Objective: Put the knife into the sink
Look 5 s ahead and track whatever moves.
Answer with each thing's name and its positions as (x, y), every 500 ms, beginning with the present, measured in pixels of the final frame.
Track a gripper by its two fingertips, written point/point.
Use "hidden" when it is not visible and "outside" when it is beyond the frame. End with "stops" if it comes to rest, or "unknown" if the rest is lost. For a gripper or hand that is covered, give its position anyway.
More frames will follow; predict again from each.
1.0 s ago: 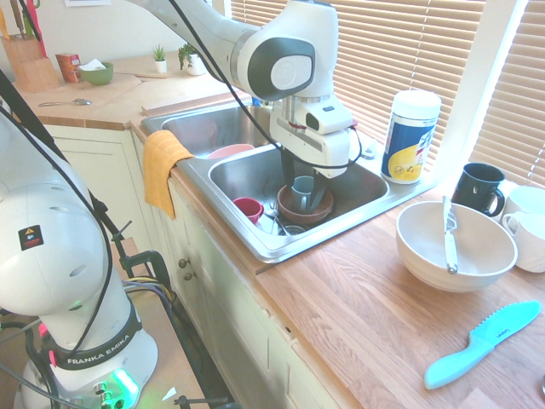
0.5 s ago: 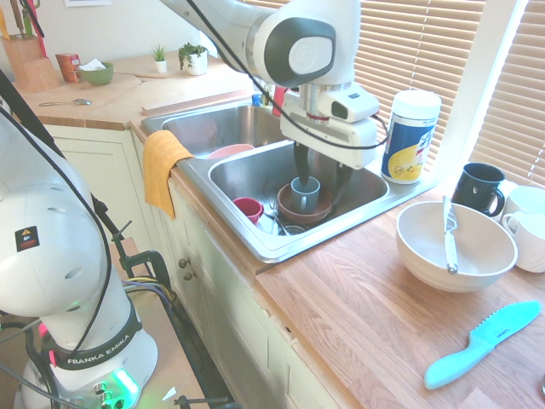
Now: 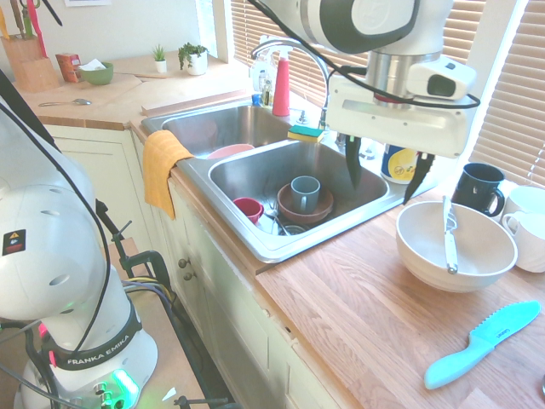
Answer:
silver table knife: (450, 236) (450, 236) (450, 236) (450, 236) (450, 236) (456, 221) (455, 207) (402, 192) (349, 178) (319, 181) (316, 206)
robot gripper: (355, 190)/(404, 204) (390, 224)/(442, 242) (405, 240)/(459, 261) (416, 244)/(466, 264) (430, 249)/(460, 261) (436, 240)/(456, 248) (435, 230)/(446, 234) (385, 209)/(393, 213) (334, 189)/(341, 193) (303, 190)/(308, 194) (299, 216)/(304, 221)

